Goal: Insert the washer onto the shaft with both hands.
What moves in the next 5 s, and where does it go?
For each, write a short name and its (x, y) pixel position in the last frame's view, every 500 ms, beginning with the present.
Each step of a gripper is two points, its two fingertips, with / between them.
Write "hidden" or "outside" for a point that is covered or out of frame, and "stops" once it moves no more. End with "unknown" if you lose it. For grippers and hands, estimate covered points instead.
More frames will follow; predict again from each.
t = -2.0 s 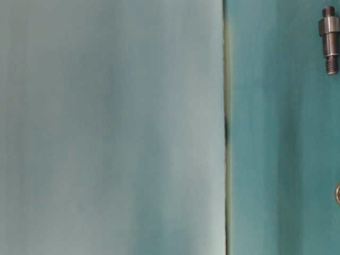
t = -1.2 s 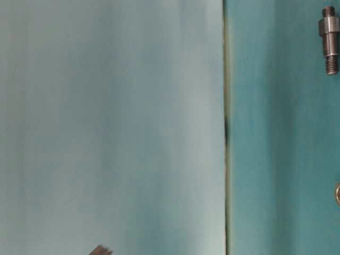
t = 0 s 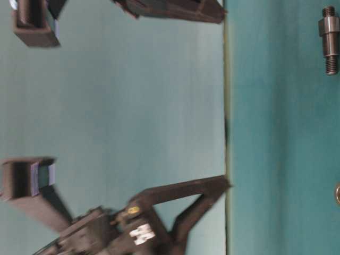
left gripper: (231, 185)/(226, 178) (279, 195)/(275, 187) (297, 196)/(293, 189) (314, 199)/(294, 189) (327, 200)/(301, 188) (336, 201)/(319, 188) (339, 201)/(328, 189) (339, 202)/(331, 188) (339, 201)/(333, 188) (339, 202)/(336, 188) (339, 201)/(338, 189)
right gripper: (226, 13)/(222, 20) (261, 16)/(257, 23) (277, 20)/(267, 30) (302, 15)/(274, 35) (321, 13)/(284, 37) (335, 17)/(298, 39) (339, 16)/(308, 37) (339, 15)/(314, 35) (339, 15)/(315, 36) (339, 16)/(315, 37) (339, 19)/(319, 37)

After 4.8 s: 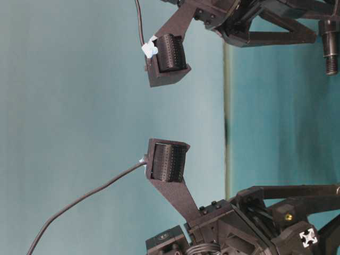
threaded metal shaft: (330, 40) (329, 41) (329, 41) (328, 41) (307, 46) (278, 46) (272, 43) (276, 50) (280, 57) (278, 68) (270, 77)
shiny metal washer: (339, 194) (339, 195) (339, 196) (339, 198) (318, 195) (279, 179) (229, 160) (235, 142) (241, 124) (246, 110) (247, 108)
left gripper: (339, 202)/(338, 189) (339, 199)/(339, 191) (339, 199)/(339, 193) (339, 201)/(339, 195) (330, 203)/(319, 196) (291, 186)/(281, 179) (238, 164)/(230, 160) (242, 143)/(235, 142) (246, 122)/(240, 123) (250, 107)/(245, 109) (252, 104)/(246, 107)
right gripper: (339, 16)/(315, 38) (339, 24)/(325, 35) (339, 27)/(329, 33) (339, 27)/(328, 33) (322, 31)/(310, 38) (295, 33)/(284, 37) (291, 28)/(278, 31) (297, 36)/(283, 39) (302, 45)/(288, 46) (299, 57)/(285, 58) (291, 68)/(278, 66)

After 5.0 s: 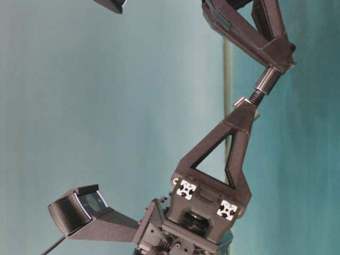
threaded metal shaft: (270, 77) (268, 79) (272, 77) (275, 72) (277, 71) (283, 69) (288, 69) (290, 70) (293, 75) (290, 81) (289, 82)
shiny metal washer: (247, 108) (253, 101) (258, 94) (256, 84) (259, 84) (269, 86) (278, 89) (284, 91) (289, 90) (287, 87) (286, 86)
left gripper: (251, 105)/(246, 107) (258, 98)/(252, 100) (262, 90)/(256, 93) (260, 79)/(254, 84) (264, 77)/(258, 83) (277, 81)/(268, 86) (288, 84)/(277, 89) (296, 86)/(283, 91) (301, 86)/(288, 91) (298, 83)/(286, 88) (296, 83)/(283, 86)
right gripper: (291, 68)/(278, 66) (290, 70)/(276, 69) (293, 69)/(280, 67) (295, 68)/(282, 65) (298, 67)/(284, 65) (302, 64)/(287, 63) (304, 63)/(289, 62) (305, 64)/(290, 64) (309, 70)/(293, 71) (305, 77)/(288, 78) (304, 77)/(287, 78)

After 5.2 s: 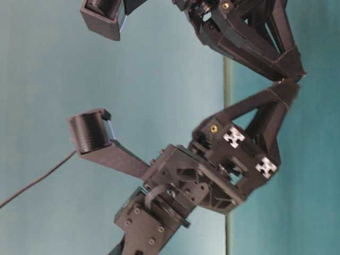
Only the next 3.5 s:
left gripper: (295, 82)/(282, 84) (283, 76)/(273, 77) (255, 129)/(246, 124) (241, 194)/(225, 186) (239, 198)/(222, 189) (241, 200)/(224, 190) stops
right gripper: (303, 77)/(287, 78) (303, 75)/(287, 75) (304, 70)/(287, 72) (300, 71)/(283, 73) stops

